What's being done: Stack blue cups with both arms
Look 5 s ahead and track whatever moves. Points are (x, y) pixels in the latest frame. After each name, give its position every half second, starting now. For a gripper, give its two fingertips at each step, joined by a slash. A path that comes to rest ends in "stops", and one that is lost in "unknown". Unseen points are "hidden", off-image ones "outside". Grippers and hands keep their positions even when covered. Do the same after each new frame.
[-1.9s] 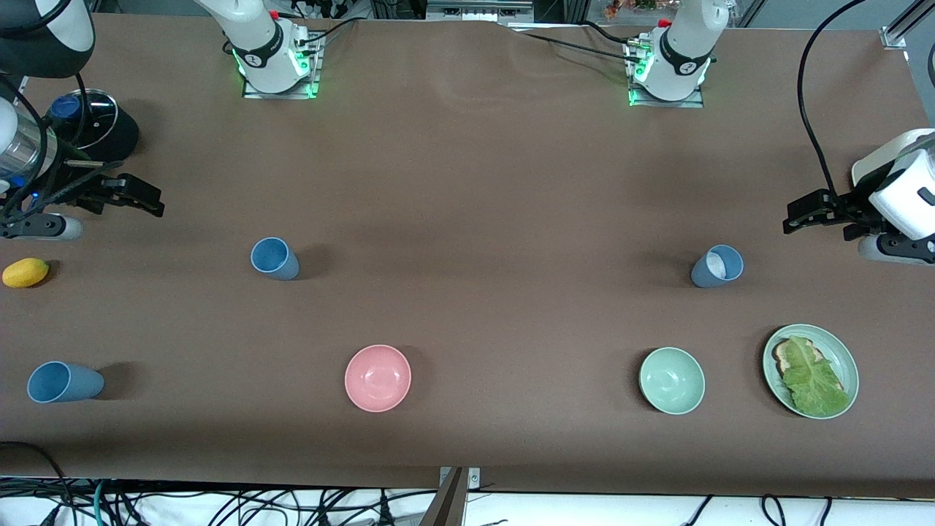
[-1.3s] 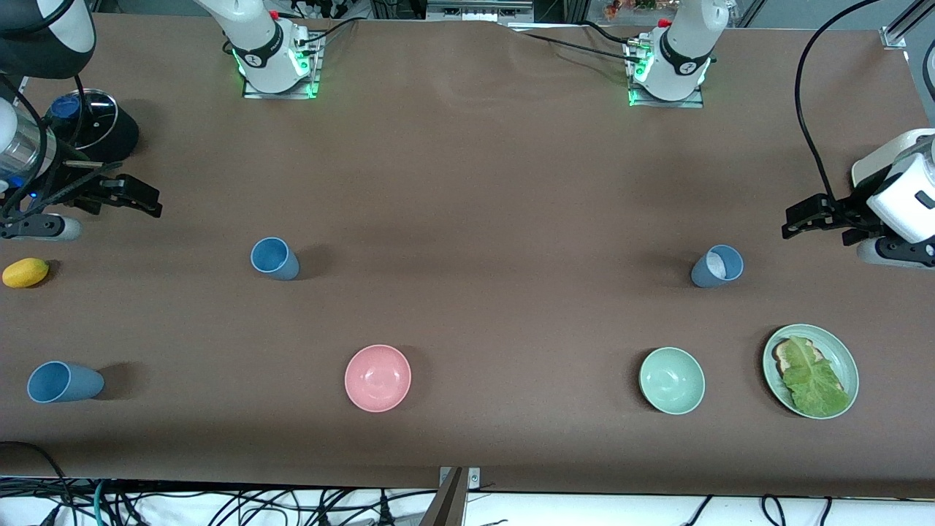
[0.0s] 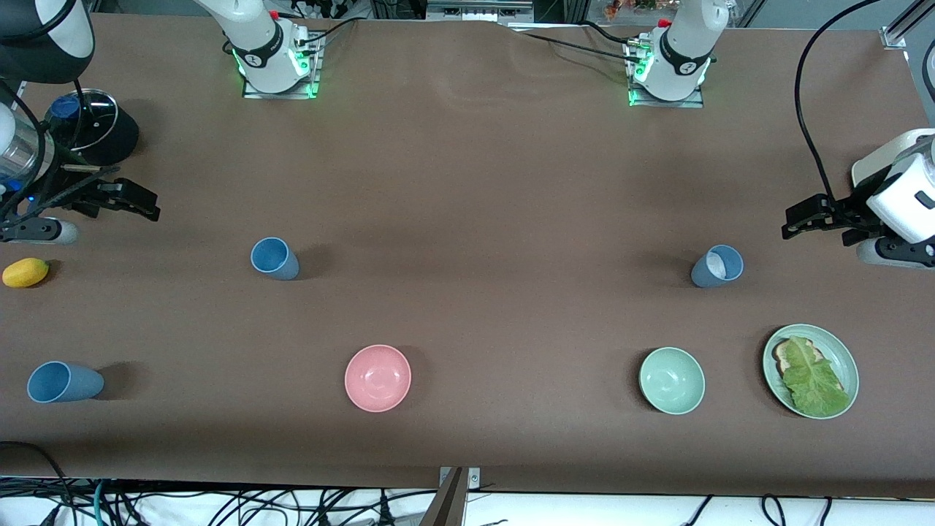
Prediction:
robot's left gripper: (787, 232)/(843, 239) (787, 232)/(843, 239) (786, 232)/(843, 239) (786, 232)/(842, 239) (785, 233)/(841, 239) (785, 233)/(841, 239) (787, 235)/(844, 241) (793, 241)/(850, 247) (797, 253)/(855, 258) (791, 271)/(849, 276) (784, 272)/(841, 278)

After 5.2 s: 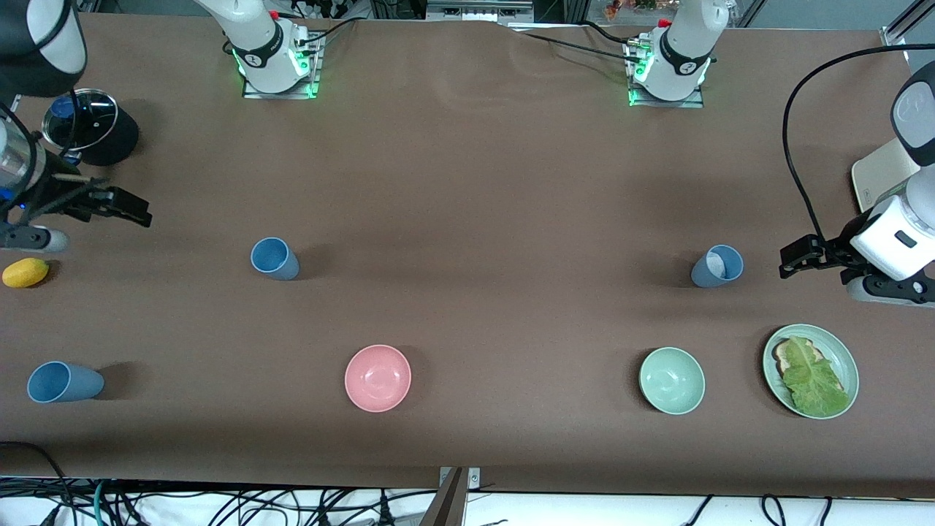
blue cup with pale interior: (717, 266) (717, 266) (717, 266) (717, 266) (717, 266) (712, 267) (705, 268) (698, 269) (640, 270) (572, 272) (513, 273)
robot's left gripper: (785, 272)/(842, 278) (785, 272)/(842, 278) (791, 275)/(847, 279) (778, 284)/(828, 285) (749, 277)/(793, 280) (730, 264)/(771, 268) (730, 261)/(751, 263) (724, 264)/(725, 264) (609, 261)/(609, 261) (526, 260)/(527, 260) (546, 275)/(570, 268)
robot's right gripper: (94, 218)/(148, 223) (152, 257)/(199, 261) (196, 269)/(238, 269) (221, 265)/(260, 264) (232, 261)/(270, 259) (239, 260)/(272, 258) (254, 259)/(263, 259) (247, 263)/(249, 263) (228, 269)/(230, 269) (228, 274)/(230, 274) (251, 274)/(253, 274)

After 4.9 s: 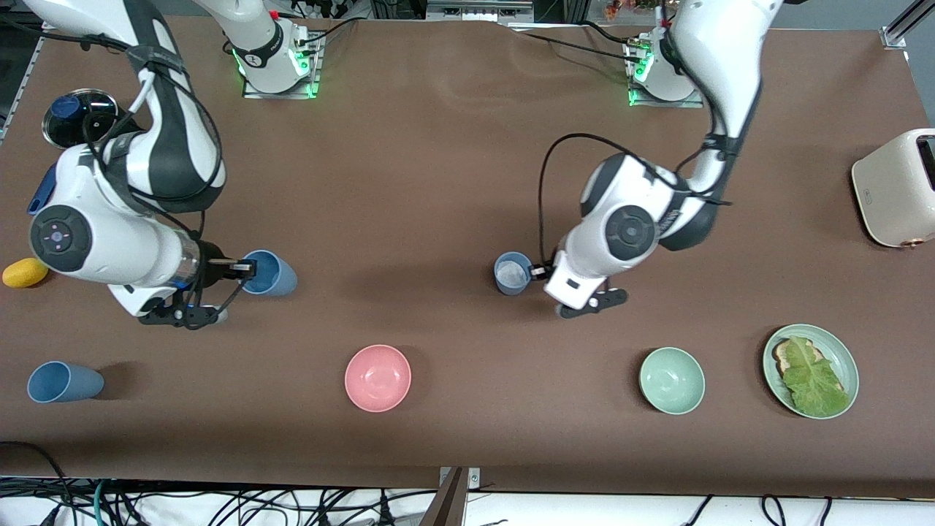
blue cup: (269, 273) (357, 257) (448, 230) (513, 244) (513, 257) (513, 263) stops
robot's left gripper: (538, 274)/(558, 269) (661, 284)/(704, 275) (743, 280)/(787, 273) (746, 273)/(792, 266) (746, 272)/(792, 266) (758, 267)/(805, 261) (754, 247)/(804, 244) (763, 242)/(815, 239) (756, 232)/(808, 229) stops
robot's right gripper: (245, 274)/(247, 274) (334, 257)/(336, 258) (429, 223)/(432, 223) (496, 233)/(498, 234) (498, 248)/(500, 248) (495, 250)/(497, 251) (494, 251)/(496, 252) (496, 250)/(497, 251) (481, 249)/(497, 258) (401, 252)/(445, 269) (225, 273)/(274, 283)

